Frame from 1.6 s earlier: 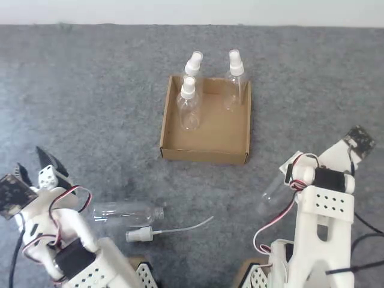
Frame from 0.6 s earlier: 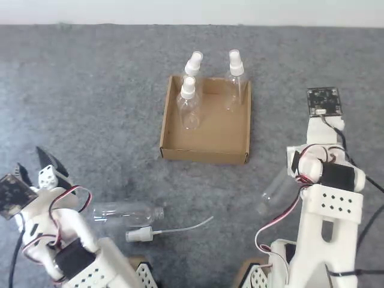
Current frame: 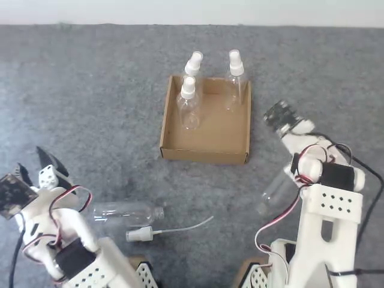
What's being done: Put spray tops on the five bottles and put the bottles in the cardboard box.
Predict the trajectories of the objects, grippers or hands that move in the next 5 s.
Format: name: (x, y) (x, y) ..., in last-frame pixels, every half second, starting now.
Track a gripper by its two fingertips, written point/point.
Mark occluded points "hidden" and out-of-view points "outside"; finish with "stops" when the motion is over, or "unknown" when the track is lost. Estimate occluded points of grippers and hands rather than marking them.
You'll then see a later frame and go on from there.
right gripper: (301, 192)/(313, 182) (298, 193)/(304, 179) (294, 196)/(295, 177) (291, 201)/(289, 182) (288, 203)/(290, 184) (283, 205)/(293, 187) (281, 205)/(292, 188) (281, 205)/(290, 187) (288, 205)/(293, 185) (288, 207)/(293, 187) (287, 209)/(292, 189)

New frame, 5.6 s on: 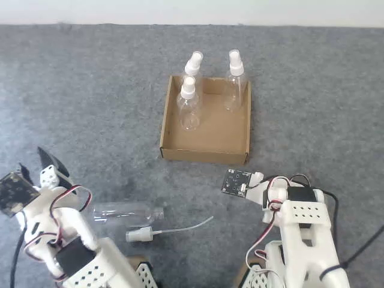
right gripper: (283, 212)/(289, 193) (272, 211)/(283, 193) (265, 213)/(278, 196) (265, 214)/(276, 196) (266, 215)/(274, 196) (267, 216)/(273, 196) (268, 217)/(273, 197) (265, 214)/(277, 197) (264, 211)/(280, 197) (264, 212)/(276, 195) (277, 202)/(287, 185)

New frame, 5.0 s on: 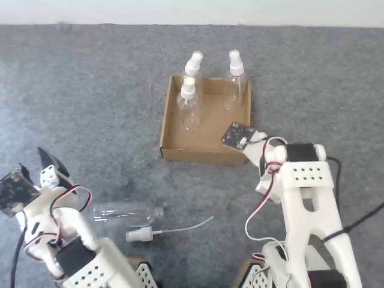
clear plastic bottle: hidden hidden hidden hidden hidden hidden hidden (237, 191) (236, 190) (238, 187) (240, 182)
right gripper: (277, 202)/(287, 185) (276, 199)/(287, 183) (275, 195)/(288, 181) (274, 192)/(289, 179) (271, 197)/(287, 185) (262, 199)/(279, 188) (241, 203)/(260, 191) (230, 200)/(249, 188) (229, 199)/(248, 187) (227, 192)/(249, 181) (224, 181)/(249, 172)

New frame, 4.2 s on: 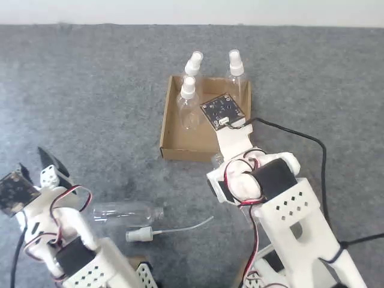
clear plastic bottle: (236, 190) (239, 185) (241, 180) (243, 175) (250, 171) (257, 166) stops
left gripper: (38, 147)/(19, 163) (42, 146)/(22, 162) (46, 145)/(26, 160) (50, 144)/(29, 158) (72, 154)/(51, 159) (95, 164)/(74, 159) (82, 193)/(60, 194) (77, 215)/(53, 224) (77, 223)/(59, 235) (78, 228)/(64, 238) (83, 233)/(71, 240)
right gripper: (229, 199)/(248, 187) (226, 188)/(249, 177) (223, 177)/(249, 168) (220, 166)/(249, 158) (230, 160)/(258, 155) (239, 154)/(268, 152) stops

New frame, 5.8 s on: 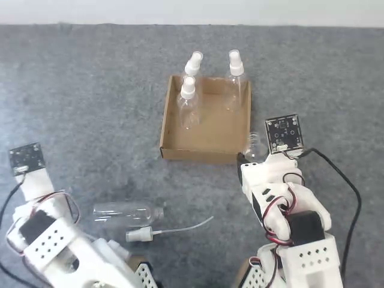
white spray top with tube: (105, 244) (105, 244) (105, 244) (105, 244) (105, 244) (106, 244) (107, 239) (103, 238) (99, 238) (97, 237) hidden
left gripper: (75, 229)/(62, 236) (83, 233)/(70, 240) (84, 234)/(72, 241) (84, 234)/(72, 241) (85, 234)/(73, 241) (85, 234)/(73, 241) (82, 238)/(70, 244) (73, 227)/(61, 234) (63, 217)/(51, 225) (50, 198)/(39, 207) (44, 188)/(34, 194)

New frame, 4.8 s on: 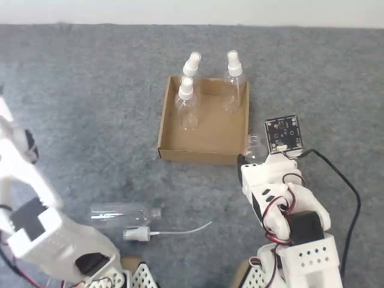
clear plastic bottle: (125, 214) (125, 214) (125, 214) (125, 214) (127, 208) (128, 202) (128, 201) (125, 204) stops
white spray top with tube: hidden hidden hidden (93, 238) hidden hidden hidden hidden hidden hidden (46, 214)
left gripper: (40, 179)/(29, 188) (50, 202)/(42, 203) (60, 225)/(56, 219) (71, 248)/(70, 234) (69, 248)/(66, 235) (66, 248)/(62, 237) (62, 247)/(54, 239) (68, 247)/(51, 246) (85, 247)/(53, 247) (71, 225)/(47, 225) (58, 203)/(42, 202)

